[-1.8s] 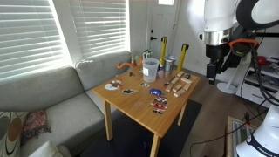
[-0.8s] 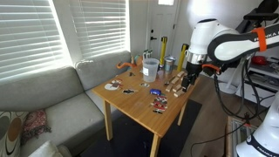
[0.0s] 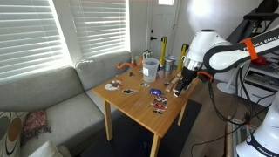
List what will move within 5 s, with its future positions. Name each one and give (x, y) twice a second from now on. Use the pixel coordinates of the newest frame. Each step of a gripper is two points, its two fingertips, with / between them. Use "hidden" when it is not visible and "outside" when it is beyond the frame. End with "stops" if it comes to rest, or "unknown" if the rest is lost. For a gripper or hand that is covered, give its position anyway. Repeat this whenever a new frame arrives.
wooden block: (180, 92) (180, 92) (178, 94) (176, 96) (173, 99) (171, 102) stops
gripper: (184, 89)/(177, 94) (184, 91)/(177, 96) (182, 91)/(176, 96) (179, 92)/(174, 98) (175, 96)/(171, 103) (174, 98)/(169, 106) (178, 88)/(172, 95) (185, 82)/(178, 88) (185, 83)/(180, 89) (182, 84)/(177, 89) (181, 85)/(175, 90)

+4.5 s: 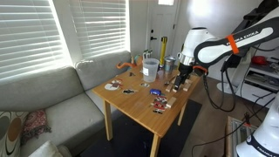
wooden block: (177, 88) (177, 88) (174, 89) (170, 89) (168, 93) (165, 96) (164, 98) stops
gripper: (182, 84)/(176, 89) (181, 85)/(175, 91) (180, 86)/(175, 91) (173, 87)/(168, 92) (167, 89)/(162, 95) (167, 93)/(162, 99) (167, 94)/(161, 101) (167, 95)/(162, 101) (168, 95)/(163, 102) (168, 94)/(162, 101) (180, 81)/(174, 87)

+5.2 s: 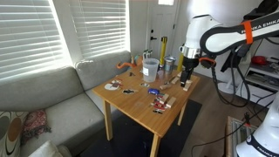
gripper: (187, 80)/(182, 86) (196, 81)/(193, 88) (194, 81)/(191, 88) (190, 82)/(187, 88) (189, 83)/(186, 89) (191, 83)/(187, 89) (193, 84)/(188, 89) (194, 85)/(187, 89) (194, 85)/(186, 89) (193, 86)/(186, 90) (191, 86)/(185, 90)

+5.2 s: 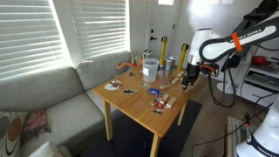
wooden block: (187, 87) (184, 83) (180, 87) (177, 92) (176, 94) (173, 98) (168, 98) (167, 100) stops
gripper: (191, 86)/(185, 90) (186, 81)/(182, 86) (178, 83)/(179, 91) (174, 87)/(179, 97) (173, 89)/(180, 98) (168, 93)/(179, 102) (161, 93)/(173, 101) (160, 96)/(173, 102) stops

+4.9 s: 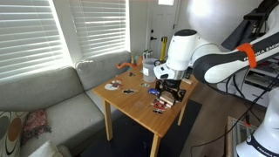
gripper: (160, 97)/(173, 103) (160, 96)/(174, 103) (163, 88)/(177, 96) (180, 78)/(192, 86) (188, 78)/(199, 86) (188, 73)/(199, 82) (188, 74)/(199, 81) (186, 76)/(197, 83) (183, 76)/(194, 83) (181, 76)/(192, 82) (180, 76)/(191, 82)

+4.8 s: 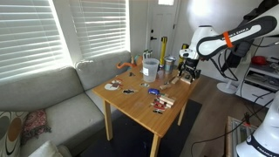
gripper: (180, 76)/(191, 82) (181, 77)/(192, 82) (183, 78)/(193, 82) (183, 78)/(194, 82) (184, 78)/(194, 82) (183, 77)/(194, 82) (183, 78)/(195, 82) (184, 78)/(195, 83) (184, 79)/(195, 83) (184, 80)/(194, 84) (186, 77)/(198, 80)

